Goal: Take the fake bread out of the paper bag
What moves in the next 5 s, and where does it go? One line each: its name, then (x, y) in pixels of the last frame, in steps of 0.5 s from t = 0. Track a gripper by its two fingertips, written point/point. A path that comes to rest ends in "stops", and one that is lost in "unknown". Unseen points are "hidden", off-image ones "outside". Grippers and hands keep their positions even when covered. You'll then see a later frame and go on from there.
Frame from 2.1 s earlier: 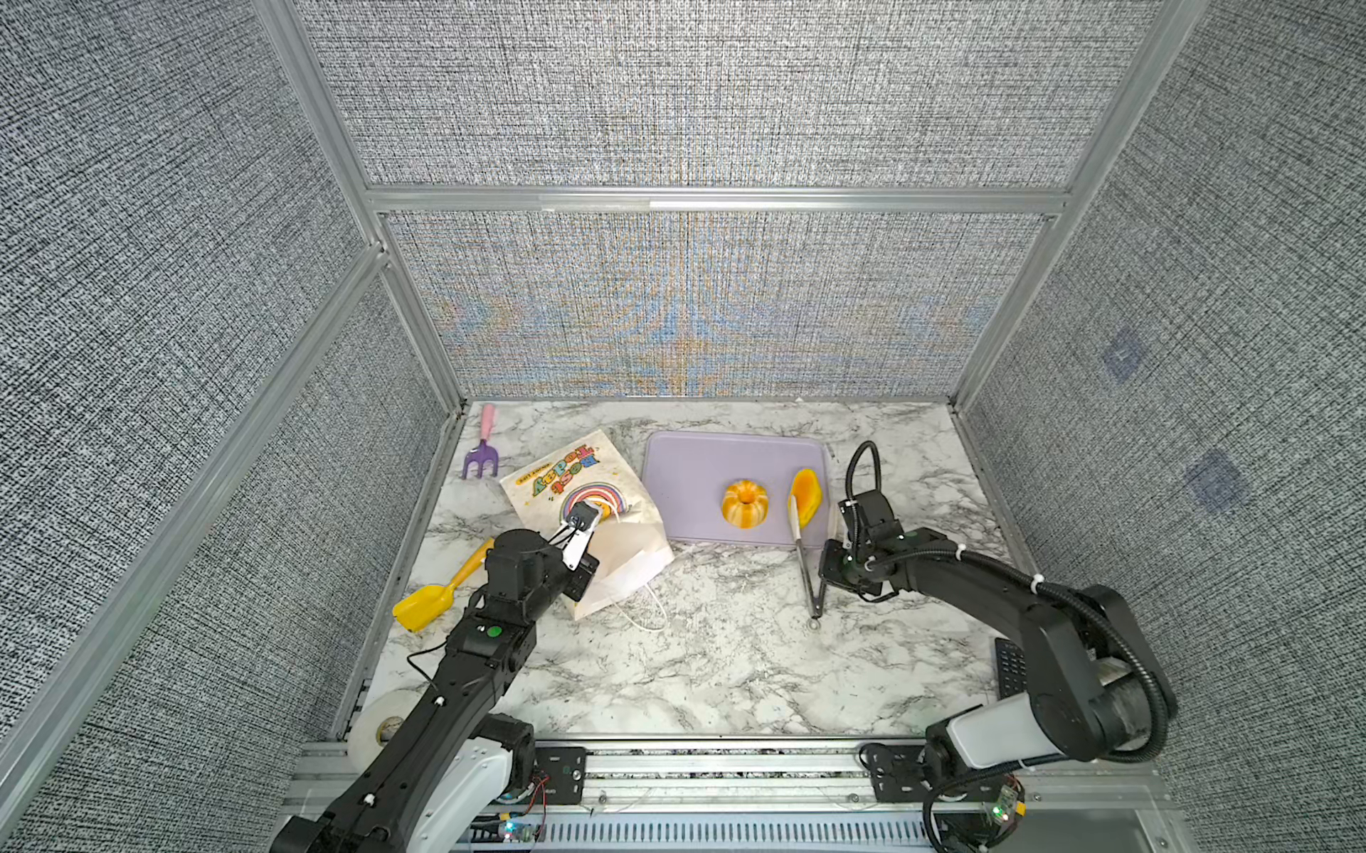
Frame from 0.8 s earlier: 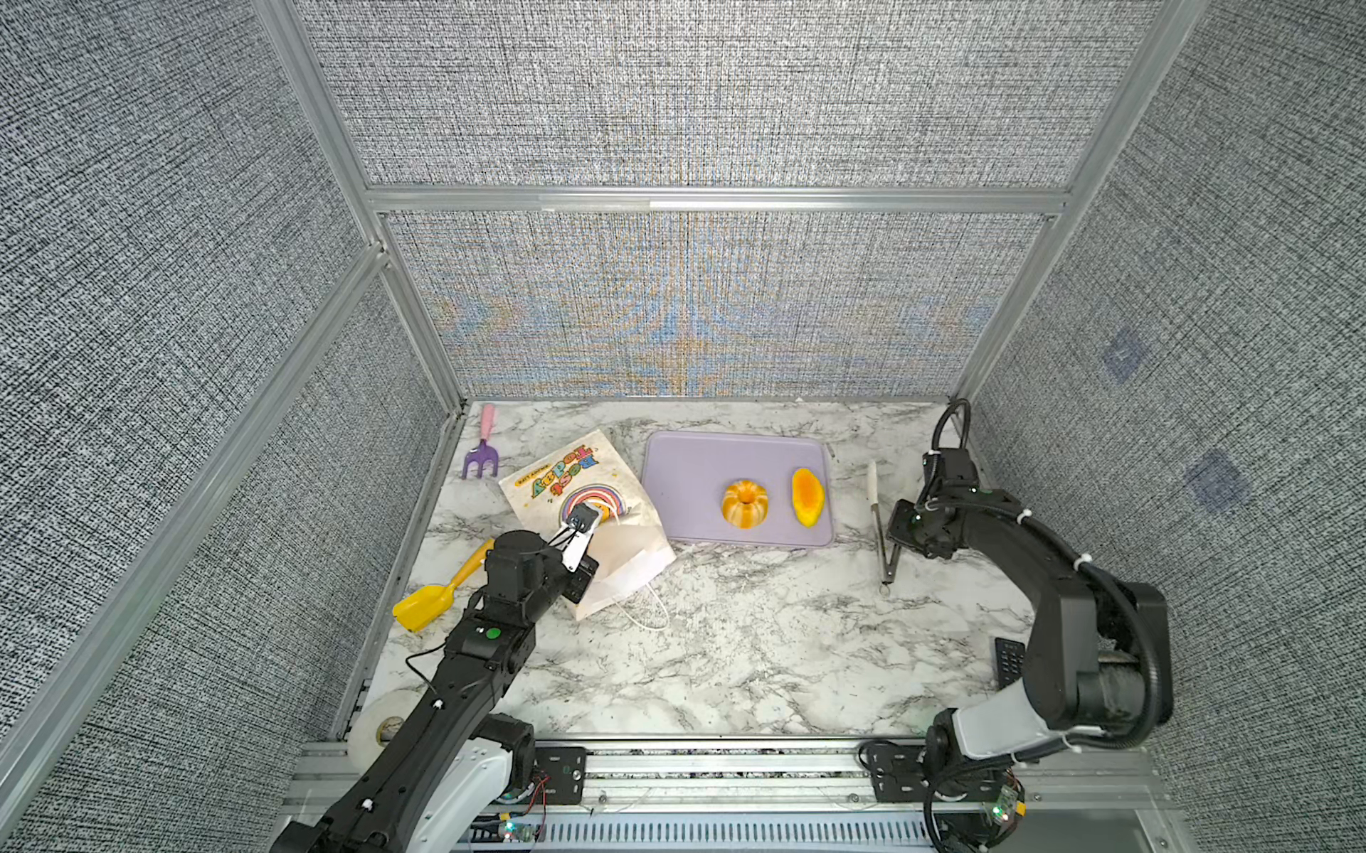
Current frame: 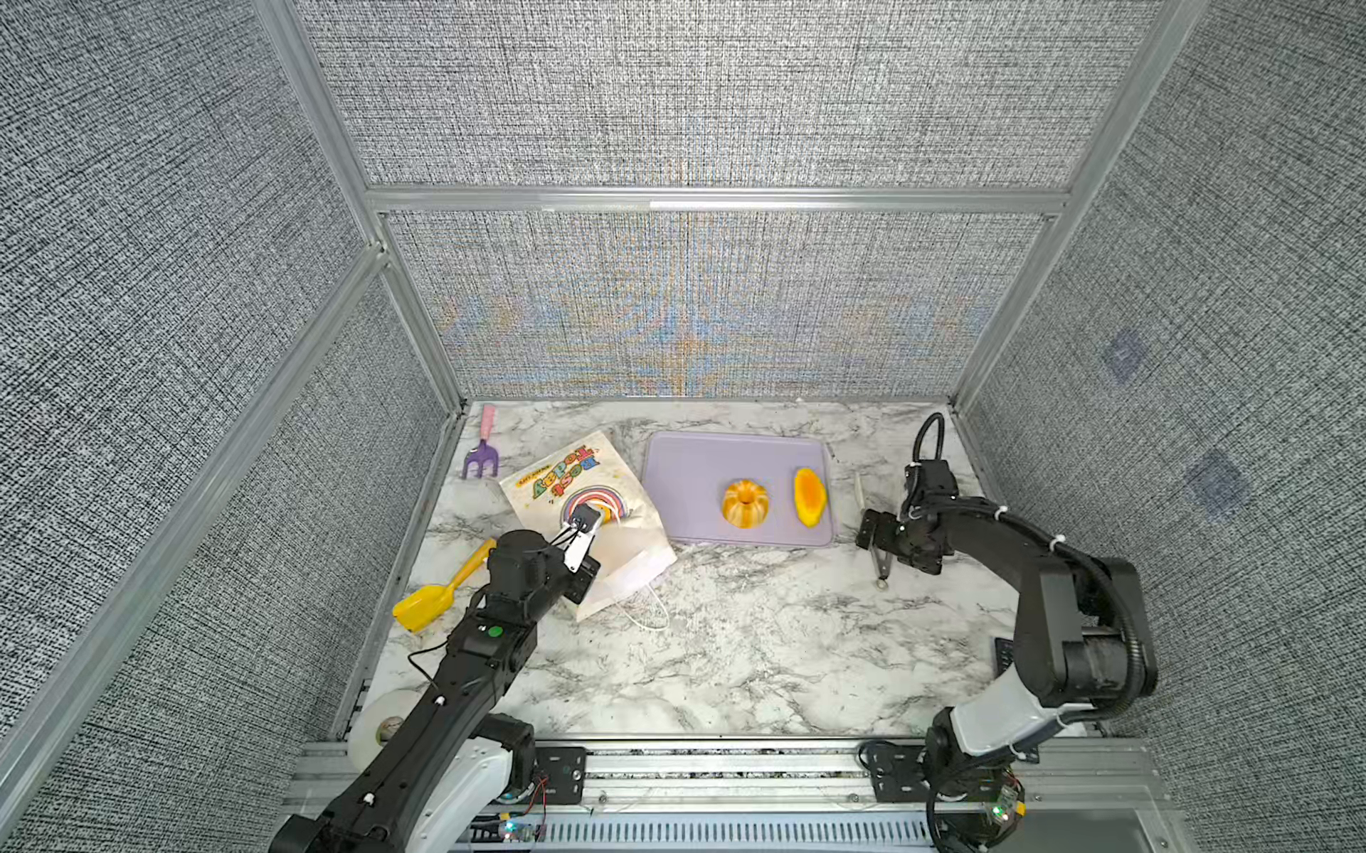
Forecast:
white-tipped tongs: (877, 531) (877, 531) (884, 528) (890, 532) (893, 541) (880, 546) (863, 531) (839, 517) (815, 502) (809, 487) (861, 494)
right gripper: (860, 542)/(879, 527) (858, 542)/(879, 529) (870, 539)/(887, 527) (876, 541)/(891, 529) (876, 549)/(891, 534) (869, 553)/(882, 538) (857, 540)/(868, 527) (833, 526)/(844, 513) (809, 512)/(820, 499) (804, 497)/(815, 485) (857, 502)/(868, 490)

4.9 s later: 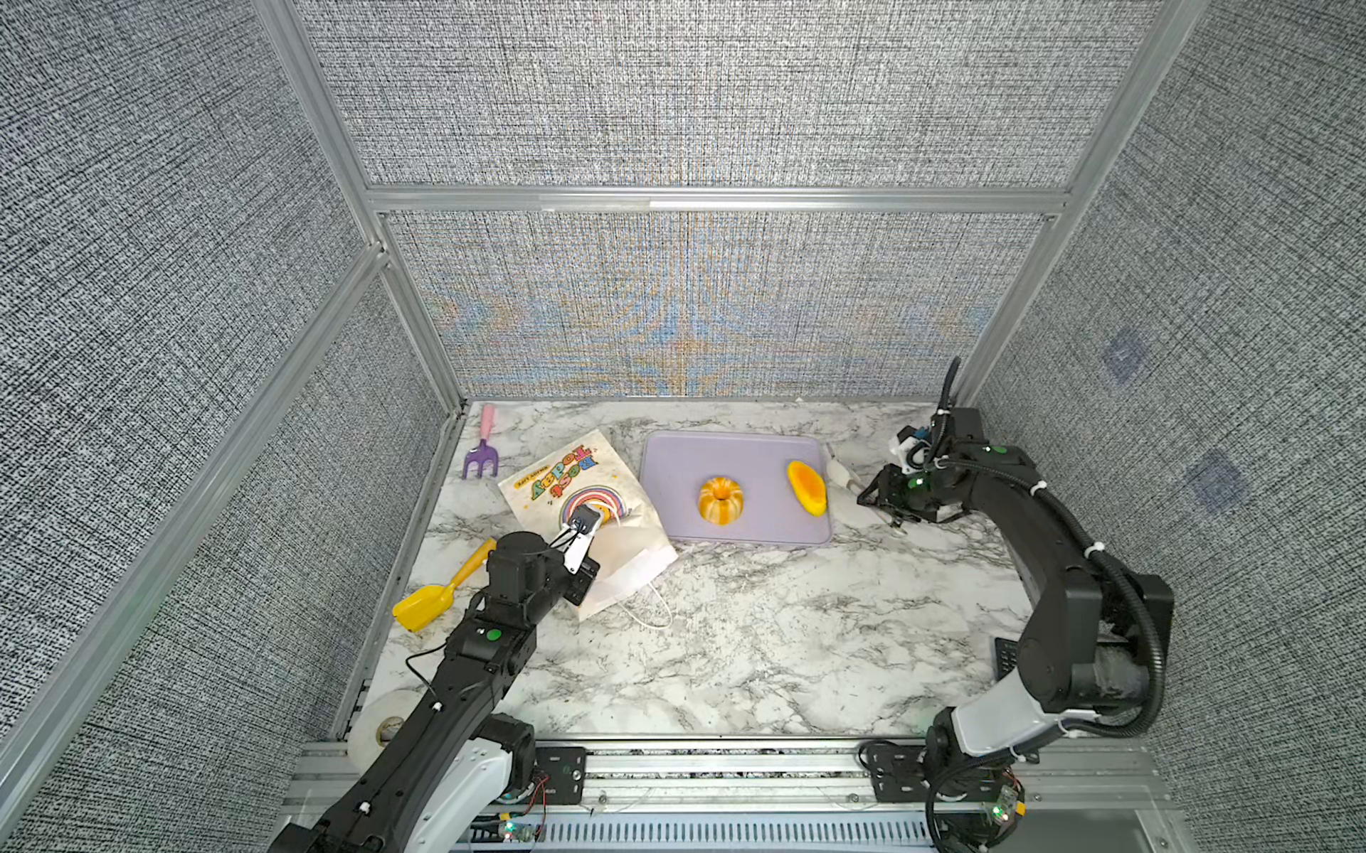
white-tipped tongs: (862, 493) (856, 501) (850, 507) (837, 509) (820, 504) (789, 511) (766, 522) (768, 518) (797, 513) (864, 498) (866, 490)
right gripper: (858, 501)/(869, 488) (851, 510)/(862, 497) (846, 515)/(857, 503) (835, 518)/(846, 506) (814, 518)/(827, 507) (783, 526)/(797, 516) (762, 536)/(777, 526) (764, 533)/(779, 522) (786, 528)/(803, 517) (850, 511)/(867, 501) (851, 502)/(866, 490)

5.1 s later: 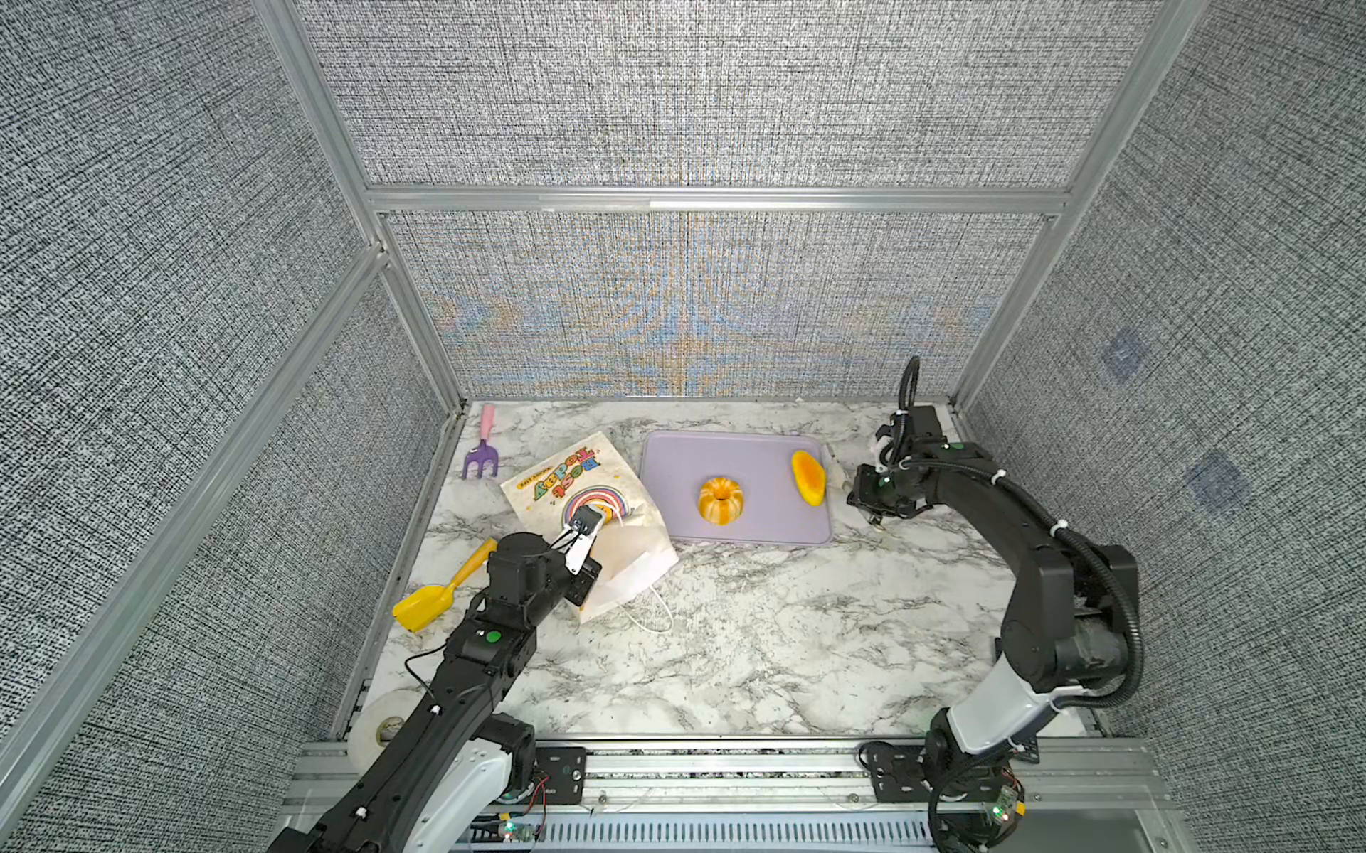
white-tipped tongs: (862, 488) (852, 493) (834, 482) (850, 478) (841, 478) (829, 478) (816, 478) (817, 474) (825, 476) (819, 513) (800, 542)
oval yellow bread roll: (809, 478) (803, 476) (790, 476) (794, 474) (791, 475) (788, 476) (784, 477) (786, 473) (787, 470) (782, 486) (777, 508)
left gripper: (593, 518)/(598, 529) (602, 533)/(606, 544) (610, 542)/(615, 552) (614, 544)/(618, 554) (613, 541)/(617, 552) stops
right gripper: (847, 501)/(862, 488) (841, 503)/(854, 490) (828, 490)/(841, 478) (841, 489)/(854, 476) (835, 488)/(847, 475) (824, 487)/(835, 474) (813, 486)/(824, 474) (814, 484)/(824, 471) (817, 488)/(829, 476) (809, 526)/(823, 514) (793, 554)/(808, 541)

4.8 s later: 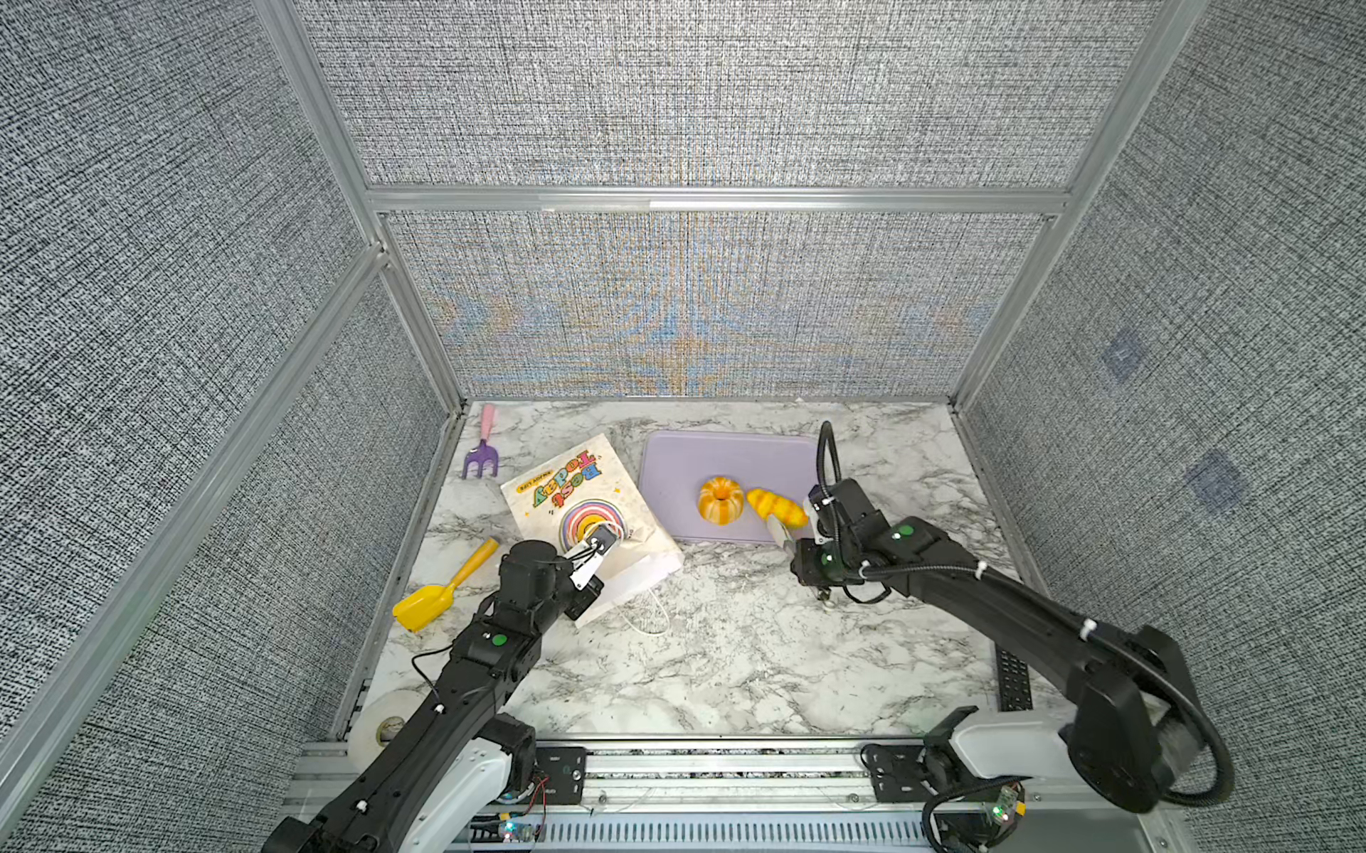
white-tipped tongs: (798, 557) (803, 520) (735, 610) (686, 618) (646, 600) (628, 597) (615, 595) stops
right gripper: (792, 569)/(807, 557) (794, 531)/(809, 518) (733, 624)/(747, 609) (679, 632)/(692, 617) (634, 613)/(647, 598) (622, 610)/(635, 595) (615, 610)/(628, 595) (621, 608)/(632, 593) stops

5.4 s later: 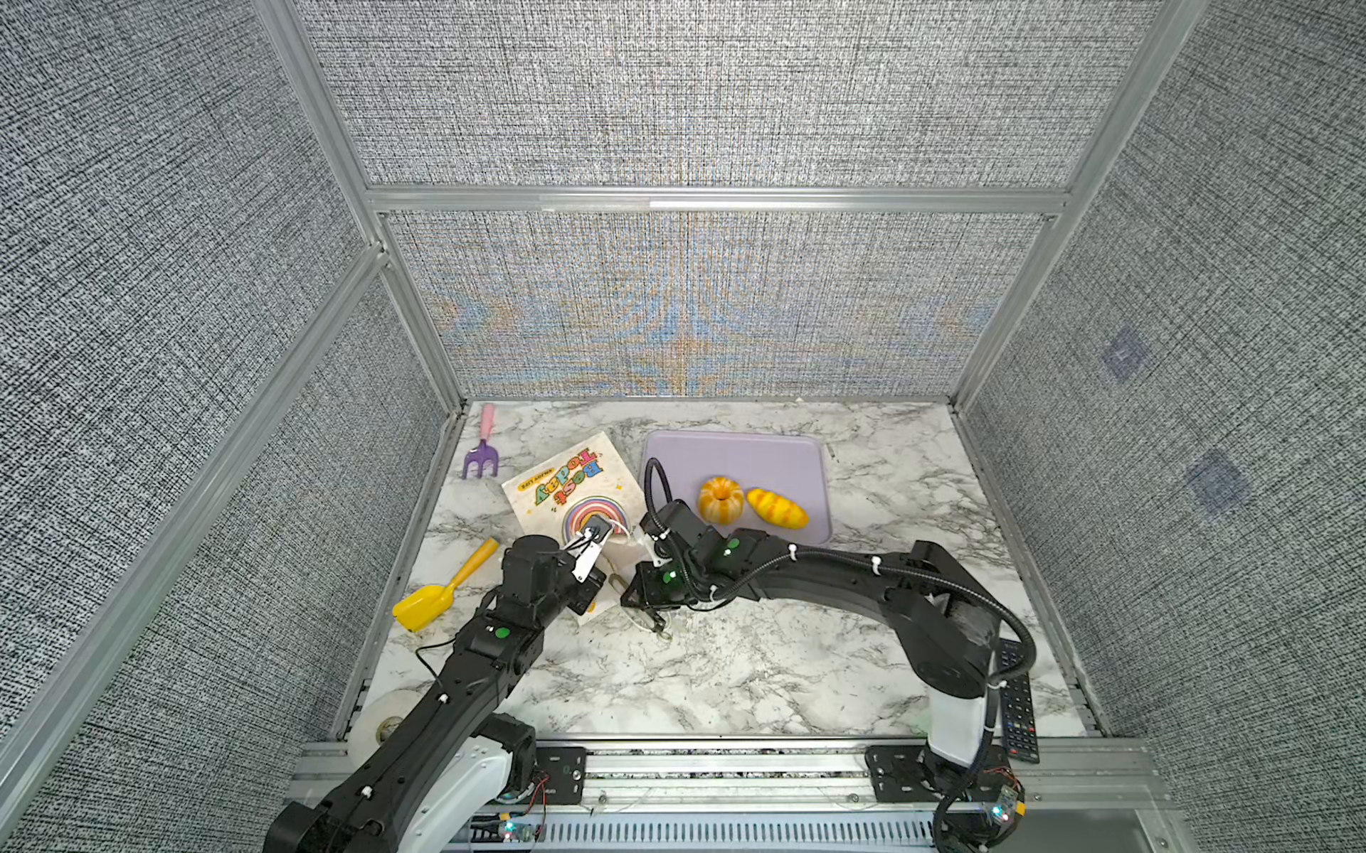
white-tipped tongs: (621, 591) (638, 593) (655, 635) (723, 643) (731, 547) (707, 502) (695, 495) (694, 493) (703, 492) (718, 537) (683, 612)
long twisted bread: hidden (595, 569) (606, 606) (666, 598) (685, 502) (676, 475) (668, 477) (667, 484) stops
left gripper: (604, 527)/(608, 537) (604, 525)/(608, 535) (598, 514)/(602, 525) (583, 509)/(588, 519) (580, 516)/(584, 527) stops
right gripper: (621, 601)/(634, 589) (636, 606)/(649, 591) (657, 650)/(670, 635) (723, 660)/(737, 645) (728, 564)/(742, 549) (701, 512)/(714, 499) (687, 505)/(701, 494) (686, 502)/(700, 491) (697, 502)/(710, 488) (715, 551)/(728, 536) (681, 626)/(694, 612)

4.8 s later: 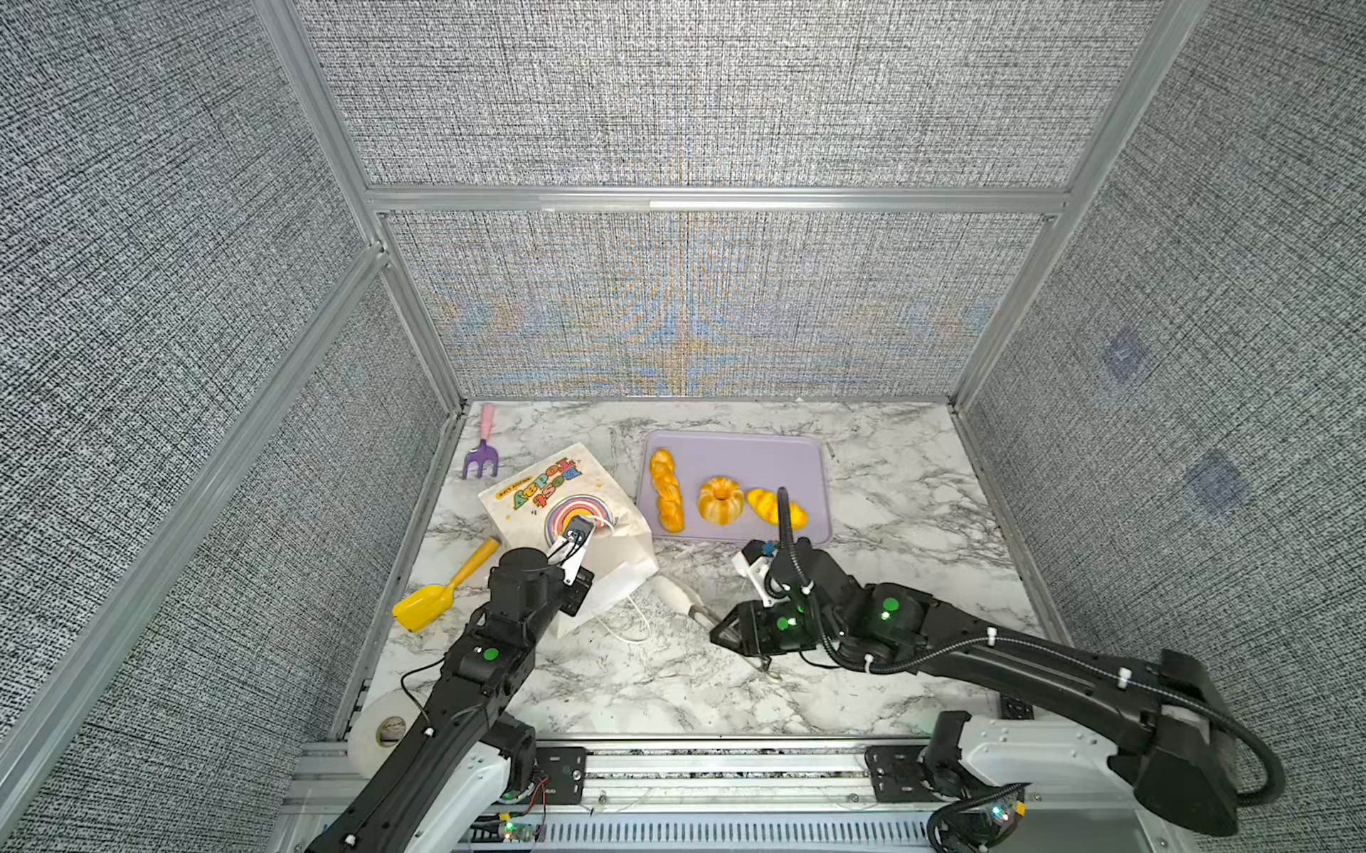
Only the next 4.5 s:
white-tipped tongs: (711, 623) (648, 599) (621, 592) (606, 595) (615, 597) (647, 603) stops
right gripper: (711, 638)/(724, 623) (643, 609)/(656, 597) (613, 602)/(626, 588) (601, 607)/(614, 592) (613, 613)/(626, 598) (646, 618)/(657, 603) (649, 611)/(660, 596) stops

